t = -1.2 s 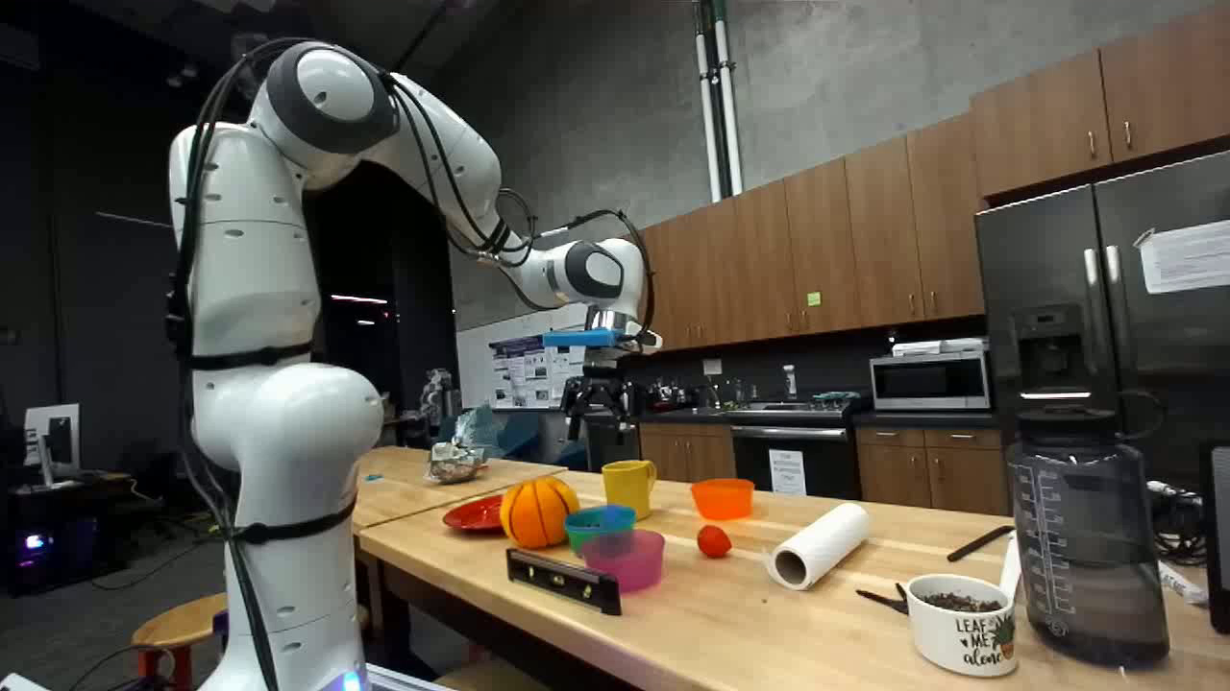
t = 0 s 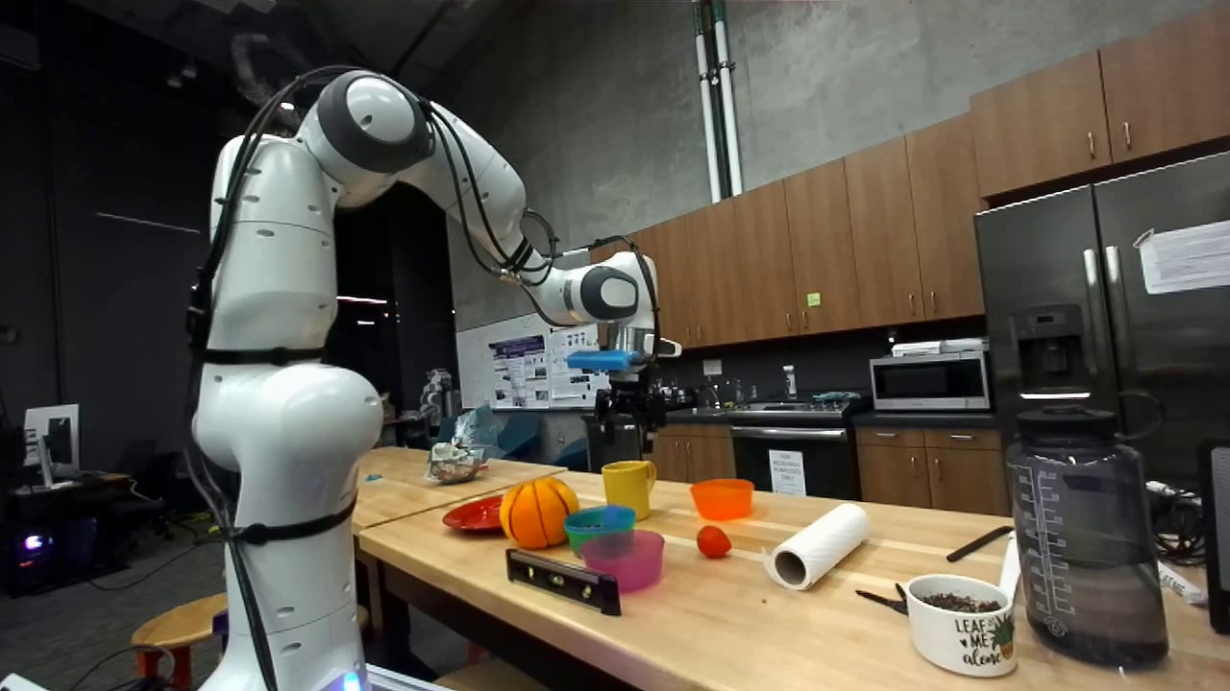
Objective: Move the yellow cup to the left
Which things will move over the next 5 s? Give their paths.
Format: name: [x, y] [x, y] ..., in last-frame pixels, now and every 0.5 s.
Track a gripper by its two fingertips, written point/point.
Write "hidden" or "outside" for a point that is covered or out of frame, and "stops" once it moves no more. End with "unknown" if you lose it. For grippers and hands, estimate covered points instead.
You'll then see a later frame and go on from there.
yellow cup: [628, 489] [628, 489] [628, 489] [628, 489] [628, 489] [628, 489] [628, 491] [619, 489] [600, 488] [585, 485] [570, 482]
gripper: [647, 455]/[611, 449] [684, 465]/[653, 460] [690, 465]/[656, 458] [678, 470]/[643, 462] [675, 476]/[639, 470] [668, 490]/[639, 487] [651, 496]/[644, 495] [642, 496]/[638, 495] [622, 494]/[618, 493] [609, 487]/[605, 487] [588, 482]/[585, 482]

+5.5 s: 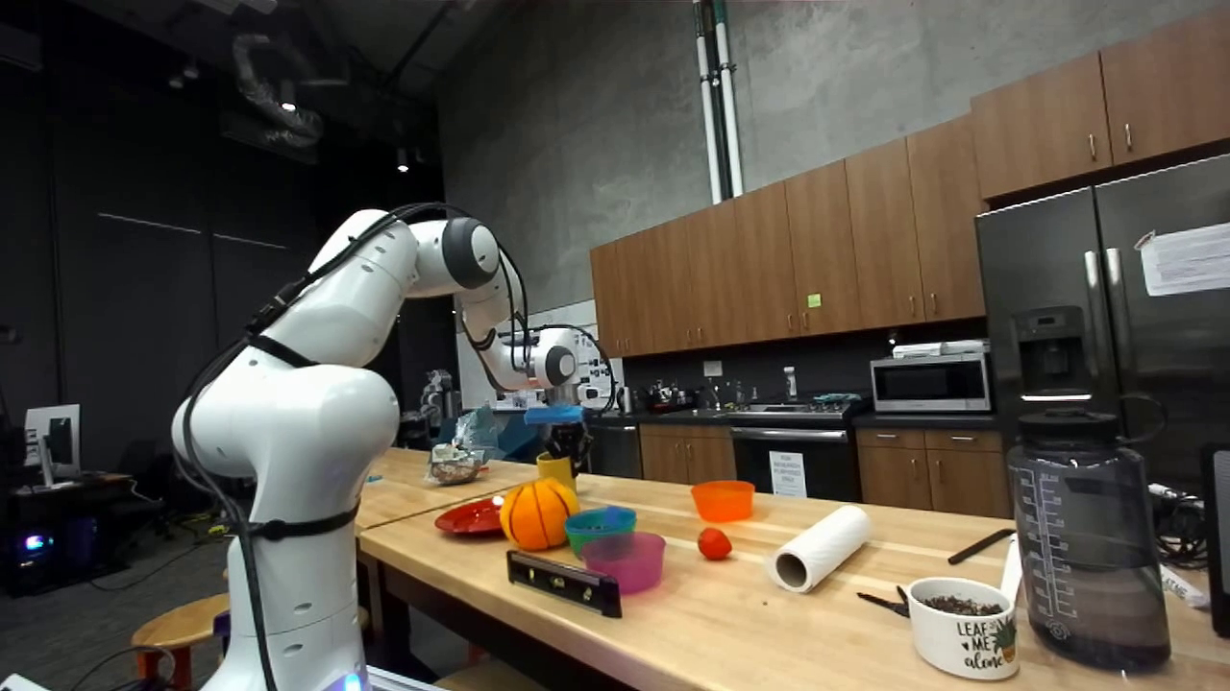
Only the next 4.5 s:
yellow cup: [555, 480] [535, 482] [514, 484] [491, 485] [475, 486] stops
gripper: [576, 477]/[572, 477] [553, 479]/[549, 479] [536, 481]/[532, 481] [513, 484]/[509, 484] [494, 487]/[490, 487] [496, 495]/[475, 495] [505, 469]/[469, 468] [517, 436]/[480, 434] [544, 426]/[507, 422] [564, 430]/[525, 424]

